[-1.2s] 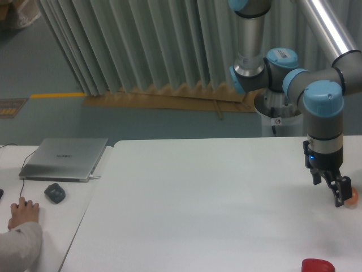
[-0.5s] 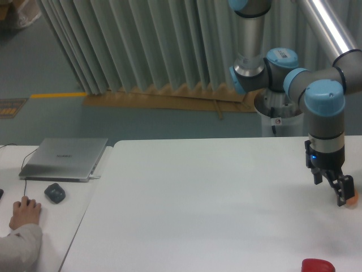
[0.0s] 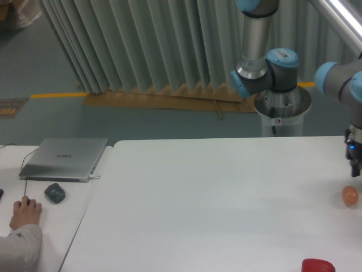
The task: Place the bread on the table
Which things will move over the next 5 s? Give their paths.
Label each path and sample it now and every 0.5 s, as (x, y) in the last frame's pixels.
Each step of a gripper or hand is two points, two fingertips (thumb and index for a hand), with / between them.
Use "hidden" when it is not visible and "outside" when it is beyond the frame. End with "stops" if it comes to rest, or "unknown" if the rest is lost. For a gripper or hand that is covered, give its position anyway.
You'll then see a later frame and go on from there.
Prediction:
human hand: (11, 221)/(16, 203) (11, 220)/(16, 203) (11, 220)/(16, 202) (11, 221)/(15, 202) (11, 220)/(16, 201) (11, 220)/(16, 200) (11, 220)/(16, 200) (11, 218)/(16, 200) (11, 216)/(16, 200) (7, 212)/(11, 198) (0, 208)/(5, 194)
gripper: outside/(352, 175) outside outside outside outside outside outside outside outside outside outside

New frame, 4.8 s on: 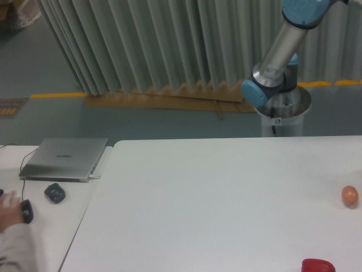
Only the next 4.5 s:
triangular orange bread: hidden hidden hidden hidden (360, 151) (335, 172) (322, 191) (326, 202) (330, 209) (333, 214)
gripper: outside outside outside outside outside (351, 176)/(342, 162) (334, 192)/(323, 179) (342, 206)/(331, 193) (345, 208)/(329, 189) (348, 204)/(329, 182)

